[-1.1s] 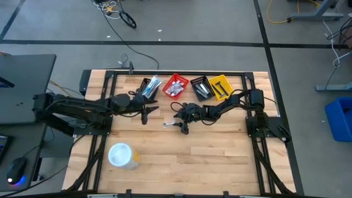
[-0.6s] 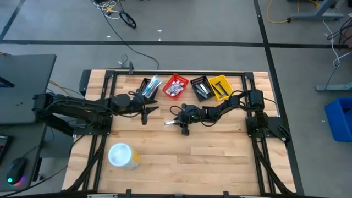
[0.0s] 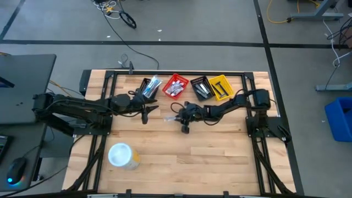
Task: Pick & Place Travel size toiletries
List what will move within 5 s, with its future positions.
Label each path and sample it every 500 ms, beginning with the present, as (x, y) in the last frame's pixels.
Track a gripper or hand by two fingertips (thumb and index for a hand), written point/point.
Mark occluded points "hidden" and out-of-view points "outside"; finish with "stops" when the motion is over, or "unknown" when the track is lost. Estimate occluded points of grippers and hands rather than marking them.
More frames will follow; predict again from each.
small clear toiletry bottle: (170, 119) (191, 97) (201, 88) (201, 89) hidden hidden hidden (201, 90) stops
robot's left gripper: (157, 101)/(159, 106) (157, 101)/(159, 106) (157, 101)/(159, 106) (157, 99)/(158, 104) (156, 98)/(158, 103) (156, 97)/(158, 101) (150, 94)/(151, 98) (132, 100)/(132, 100) (134, 106)/(134, 106) (137, 110)/(137, 110) (138, 110)/(138, 110)
robot's right gripper: (175, 120)/(175, 118) (192, 96)/(193, 94) (204, 89)/(207, 88) (203, 89)/(207, 87) (191, 93)/(193, 89) (190, 93)/(191, 88) (197, 95)/(197, 89) (215, 93)/(215, 93) (225, 103)/(225, 103) (224, 110)/(224, 110) (222, 111)/(222, 111)

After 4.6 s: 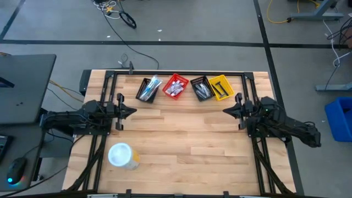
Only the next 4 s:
human hand: outside outside outside outside outside outside outside (21, 184)/(6, 178) (25, 170)/(13, 163)

